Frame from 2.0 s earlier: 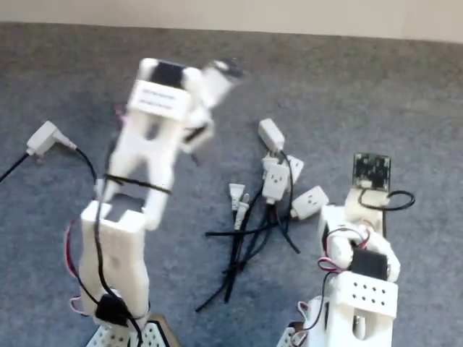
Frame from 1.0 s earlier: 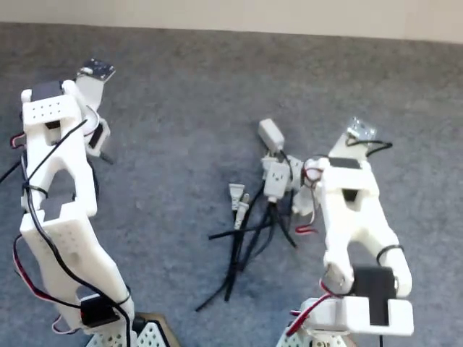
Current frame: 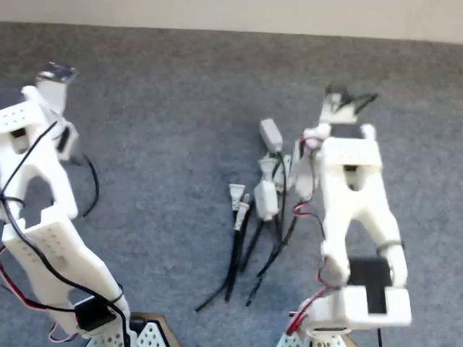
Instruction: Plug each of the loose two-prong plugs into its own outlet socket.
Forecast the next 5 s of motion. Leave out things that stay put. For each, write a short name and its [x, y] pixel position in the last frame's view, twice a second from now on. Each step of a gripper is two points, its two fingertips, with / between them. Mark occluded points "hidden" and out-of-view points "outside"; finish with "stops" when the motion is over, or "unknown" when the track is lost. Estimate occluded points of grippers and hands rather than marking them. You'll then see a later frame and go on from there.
white outlet socket with black cord: [305, 181] [261, 187] [217, 194] [192, 197] [194, 195] stops
left gripper: [82, 166]/[58, 162] outside outside outside outside [148, 173]/[124, 162] [172, 179]/[150, 171] [185, 182]/[164, 177] [183, 182]/[161, 179] [181, 182]/[158, 181] [187, 191]/[164, 190]
right gripper: [295, 179]/[316, 184] [251, 187]/[272, 188] [207, 195]/[229, 191] [201, 194]/[222, 187] [250, 178]/[269, 172] [290, 172]/[307, 167] [293, 205]/[309, 202] [295, 226]/[310, 223] stops

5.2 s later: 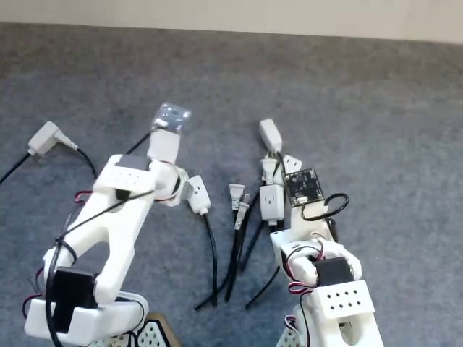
white outlet socket with black cord: [197, 194] [197, 194] [197, 194] [189, 197] [180, 199] [175, 201] [165, 204] [167, 207] [172, 207] [175, 210] [175, 211]
left gripper: [191, 195]/[168, 194] [192, 191]/[168, 191] [192, 187]/[168, 187] [165, 198]/[147, 198] [148, 192]/[132, 191] [165, 183]/[146, 183] [171, 198]/[150, 199] [178, 216]/[157, 206] [170, 219]/[158, 202] [161, 219]/[154, 202] [145, 204]/[133, 197]
right gripper: [295, 226]/[310, 223] [295, 226]/[310, 223] [295, 226]/[310, 223] [295, 226]/[310, 223] [295, 226]/[310, 223] [295, 226]/[310, 223] [295, 226]/[310, 223] [295, 226]/[310, 223] [295, 226]/[310, 223] [294, 224]/[309, 221] [288, 216]/[304, 212]

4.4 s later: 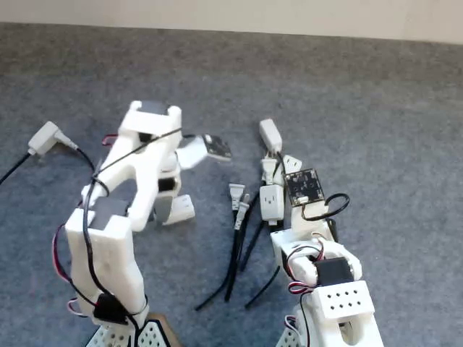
left gripper: [163, 221]/[156, 202] [147, 206]/[136, 198] [134, 195]/[119, 195] [129, 202]/[116, 201] [124, 208]/[112, 207] stops
right gripper: [295, 226]/[310, 223] [289, 217]/[304, 213] [279, 210]/[295, 206] [252, 211]/[269, 207] [224, 212]/[242, 207] [235, 207]/[251, 204] [237, 207]/[248, 204] [237, 201]/[248, 197] [237, 194]/[247, 189] [242, 192]/[251, 187] [241, 192]/[250, 187]

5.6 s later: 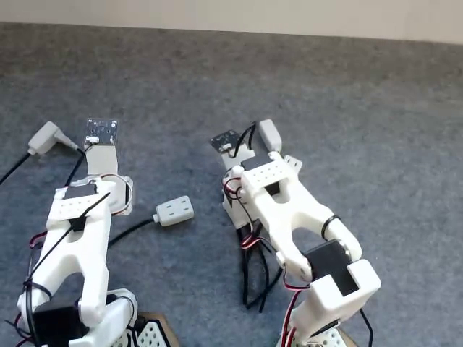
left gripper: [124, 208]/[112, 207] [124, 208]/[112, 207] [124, 208]/[112, 207] [124, 208]/[112, 207] [125, 208]/[113, 206] [126, 207]/[113, 205] [126, 206]/[113, 205] [152, 188]/[128, 177] [177, 173]/[142, 155] [178, 189]/[145, 178] [178, 199]/[145, 190]
right gripper: [241, 191]/[251, 187] [240, 196]/[252, 190] [240, 202]/[254, 194] [238, 207]/[254, 198] [238, 203]/[254, 195] [238, 197]/[255, 190] [238, 191]/[255, 185] [215, 205]/[231, 196] [192, 218]/[208, 206] [192, 210]/[210, 199] [188, 212]/[205, 198]

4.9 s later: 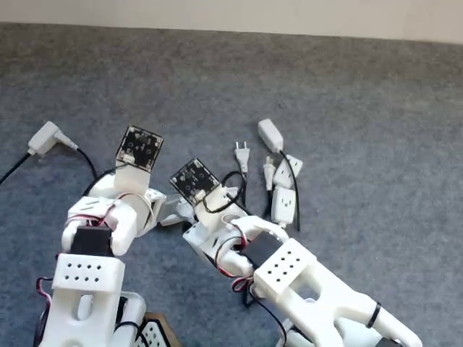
left gripper: [179, 198]/[145, 188] [178, 204]/[146, 196] [161, 193]/[125, 185] [111, 170]/[72, 162] [71, 164]/[34, 156] [47, 170]/[12, 162] [43, 171]/[7, 163] [43, 172]/[7, 163] [43, 172]/[7, 163] [45, 175]/[8, 164] [47, 178]/[9, 166]
right gripper: [190, 213]/[206, 200] [189, 206]/[206, 193] [193, 203]/[210, 189] [196, 199]/[208, 182] [194, 202]/[200, 182] [189, 210]/[191, 189] [188, 213]/[190, 192] [188, 210]/[190, 190] [184, 210]/[188, 192] [201, 190]/[210, 176] [217, 170]/[232, 159]

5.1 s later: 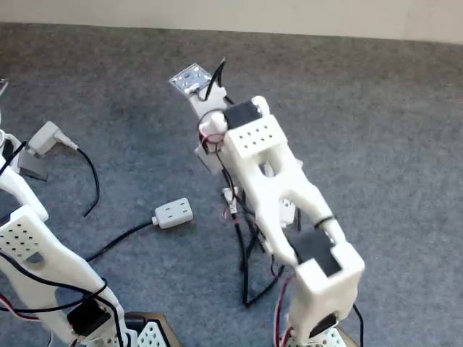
white two-prong plug with black cord: hidden [242, 158] [229, 160] [228, 160] [228, 160] [228, 161] [229, 161] [229, 161] hidden hidden [202, 158]
left gripper: [47, 179]/[9, 166] [47, 179]/[9, 166] [48, 181]/[9, 167] [48, 181]/[9, 167] [48, 181]/[9, 167] [49, 181]/[9, 167] [49, 181]/[9, 167] [51, 178]/[11, 165] [55, 170]/[14, 158] [65, 161]/[24, 150] [93, 150]/[49, 139]
right gripper: [221, 166]/[237, 155] [226, 205]/[242, 194] [203, 228]/[217, 217] [211, 225]/[223, 215] [208, 225]/[221, 215] [209, 226]/[221, 217] [211, 225]/[223, 216] [210, 219]/[221, 211] [215, 201]/[225, 195] [217, 185]/[226, 179] [209, 176]/[219, 170]

